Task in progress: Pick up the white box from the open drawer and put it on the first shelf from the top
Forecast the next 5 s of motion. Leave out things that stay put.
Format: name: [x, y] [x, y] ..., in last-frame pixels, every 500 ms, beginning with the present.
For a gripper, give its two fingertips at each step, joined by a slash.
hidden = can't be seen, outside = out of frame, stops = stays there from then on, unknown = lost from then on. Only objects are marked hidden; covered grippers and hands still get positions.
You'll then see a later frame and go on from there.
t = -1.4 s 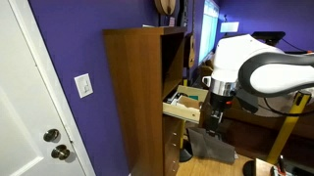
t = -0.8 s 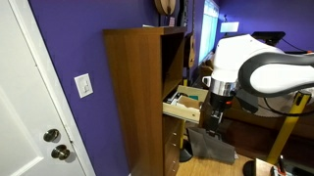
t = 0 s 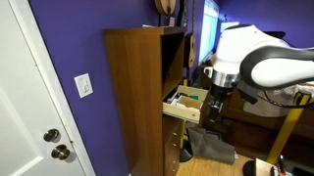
white cardboard box: [188, 106] [188, 106] [188, 106] [188, 106] [188, 106] [188, 106] [188, 106] [188, 106] [189, 103] [191, 96] [188, 86]
gripper: [217, 110]/[212, 122] [217, 87]/[214, 97] [211, 84]/[207, 92] [205, 88]/[201, 96] [205, 87]/[201, 95] [200, 90]/[197, 96] [194, 94]/[191, 98] [190, 98]/[189, 100] [188, 97]/[188, 98] [191, 90]/[190, 90] [193, 78]/[193, 78]

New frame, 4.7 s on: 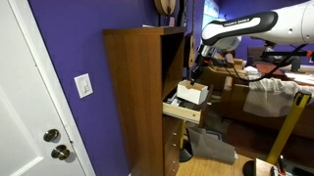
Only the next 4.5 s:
white cardboard box: [192, 92] [185, 81] [179, 79] [172, 78] [166, 78] stops
gripper: [193, 85]/[192, 85] [190, 75]/[190, 75] [181, 71]/[180, 71] [174, 73]/[174, 73] [173, 76]/[173, 76] [174, 75]/[170, 72] [175, 74]/[164, 69] [186, 76]/[176, 74] [199, 74]/[193, 77] [208, 76]/[205, 81]

